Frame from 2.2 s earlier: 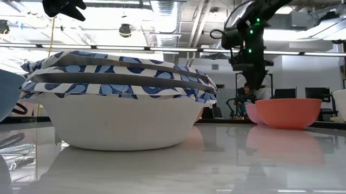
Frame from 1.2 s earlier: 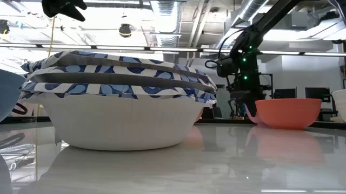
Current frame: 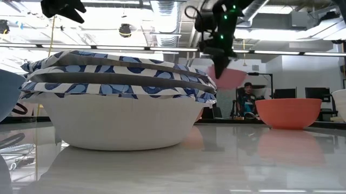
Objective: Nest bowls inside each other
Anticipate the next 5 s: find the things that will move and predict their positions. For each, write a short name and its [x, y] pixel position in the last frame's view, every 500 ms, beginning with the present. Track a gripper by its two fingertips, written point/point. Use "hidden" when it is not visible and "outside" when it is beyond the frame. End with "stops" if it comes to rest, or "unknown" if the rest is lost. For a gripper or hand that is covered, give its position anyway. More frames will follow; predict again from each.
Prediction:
pink bowl: [227, 78] [205, 62] [183, 46] [165, 28] [151, 9] [143, 18] [140, 29] [138, 39] [136, 48] [134, 57] [132, 65]
robot's right gripper: [218, 80]/[218, 80] [205, 69]/[205, 69] [196, 57]/[196, 57] [184, 34]/[184, 34] [178, 13]/[178, 12] [184, 28]/[183, 28] [192, 46]/[192, 45] [189, 65]/[188, 65] [186, 75]/[185, 75] [186, 84]/[185, 84] [190, 104]/[189, 103]

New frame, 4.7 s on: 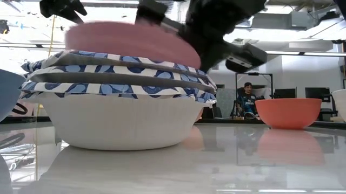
pink bowl: [133, 60] [132, 68] [124, 69] [114, 68] [115, 67] [129, 71] stops
blue bowl: [1, 96] [1, 96] [1, 96] [1, 96] [1, 96] [1, 96] [1, 96] [1, 96] [1, 96] [2, 96] [22, 84]
stack of white paper bowls with blue patterned rims: [119, 101] [119, 105] [113, 104] [107, 103] [107, 104] [110, 105] stops
robot's left gripper: [84, 23]/[87, 15] [84, 23]/[87, 15] [84, 23]/[87, 15] [78, 22]/[77, 11] [60, 41]/[59, 30] [38, 44]/[36, 35] [2, 81]/outside outside outside outside outside
robot's right gripper: [188, 95]/[187, 95] [190, 104]/[186, 103] [175, 83]/[163, 78] [183, 72]/[157, 65] [172, 36]/[152, 37] [174, 34]/[165, 42] [174, 36]/[167, 44] [172, 38]/[165, 46] [172, 38]/[166, 46] [169, 38]/[169, 47] [170, 45]/[172, 52]

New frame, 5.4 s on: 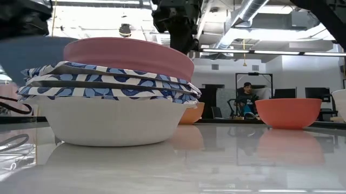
blue bowl: [44, 65] [73, 74] hidden hidden hidden hidden hidden hidden [133, 23] [136, 23] [137, 24]
robot's left gripper: [33, 72]/[33, 72] [65, 70]/[65, 70] [87, 72]/[87, 72] [97, 60]/[97, 60] [106, 56]/[106, 56] [107, 56]/[107, 56] [107, 57]/[112, 56] [105, 42]/[112, 37] [99, 33]/[106, 25] [95, 36]/[101, 28] [84, 26]/[90, 17]
robot's right gripper: [172, 59]/[175, 64] [155, 57]/[161, 62] [147, 54]/[153, 57] [141, 48]/[153, 52] [141, 52]/[153, 55] [148, 54]/[148, 54] [147, 56]/[148, 56] [145, 57]/[145, 58] [145, 42]/[145, 42] [148, 43]/[148, 43] [142, 45]/[142, 45]

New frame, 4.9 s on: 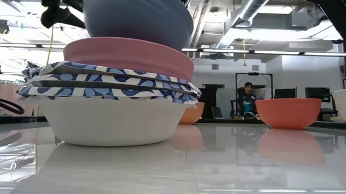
pink bowl: [129, 71] [129, 71] [134, 67] [141, 62] [140, 68] stops
blue bowl: [138, 23] [136, 30] [139, 38] [143, 46] [141, 55] stops
stack of white paper bowls with blue patterned rims: [110, 105] [110, 105] [116, 104] [123, 103] stops
robot's left gripper: [87, 27]/[93, 18] [80, 36]/[87, 27] [80, 38]/[86, 29] [80, 38]/[86, 29] [77, 45]/[84, 37] [86, 64]/[91, 64] [100, 79]/[100, 80] [99, 101]/[99, 102] [94, 116]/[94, 116] [95, 85]/[95, 85] [90, 54]/[90, 54]
robot's right gripper: [142, 45]/[142, 45] [140, 63]/[140, 63] [142, 63]/[142, 64] [145, 77]/[145, 78] [145, 71]/[145, 78] [142, 30]/[143, 46] [165, 18]/[163, 35] [167, 19]/[165, 36] [169, 29]/[170, 42] [174, 36]/[178, 42] [170, 25]/[173, 32]

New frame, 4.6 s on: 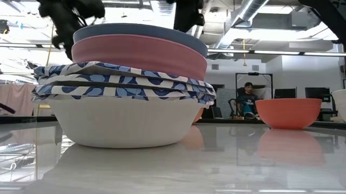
green bowl: hidden [110, 41] hidden hidden hidden hidden hidden hidden hidden [158, 13] [158, 15]
robot's left gripper: [94, 76]/[94, 76] [93, 59]/[93, 59] [99, 76]/[99, 76] [115, 74]/[115, 74] [122, 70]/[122, 70] [127, 67]/[127, 67] [138, 56]/[135, 61] [130, 34]/[125, 43] [109, 10]/[111, 9] [100, 4]/outside [98, 8]/[102, 1]
robot's right gripper: [175, 31]/[179, 38] [166, 24]/[170, 31] [164, 29]/[170, 34] [156, 38]/[162, 41] [151, 41]/[161, 45] [159, 52]/[165, 55] [167, 58]/[168, 58] [168, 59]/[168, 59] [166, 57]/[166, 57] [156, 36]/[156, 36] [146, 42]/[146, 42]

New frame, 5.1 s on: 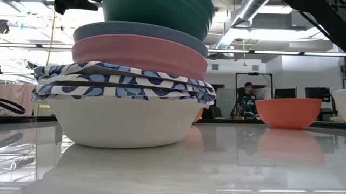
green bowl: [158, 15] [155, 17] [151, 19] [147, 26] [150, 25] [150, 30] [145, 45] [145, 41] [145, 38] stops
robot's left gripper: [98, 9]/[101, 2] [95, 17]/[98, 10] [87, 10]/outside [83, 21]/[84, 10] [84, 20]/[86, 10] [84, 20]/[86, 9] [84, 20]/[86, 9] [84, 21]/[85, 10] [84, 20]/[85, 9] [83, 24]/[85, 13] [83, 25]/[84, 15]
robot's right gripper: [147, 44]/[147, 45] [143, 52]/[143, 53] [140, 52]/[139, 53] [137, 55]/[137, 55] [137, 52]/[137, 53] [140, 52]/[139, 55] [143, 45]/[139, 55] [146, 45]/[140, 59] [159, 49]/[159, 55] [179, 78]/[178, 81] [183, 107]/[181, 107]

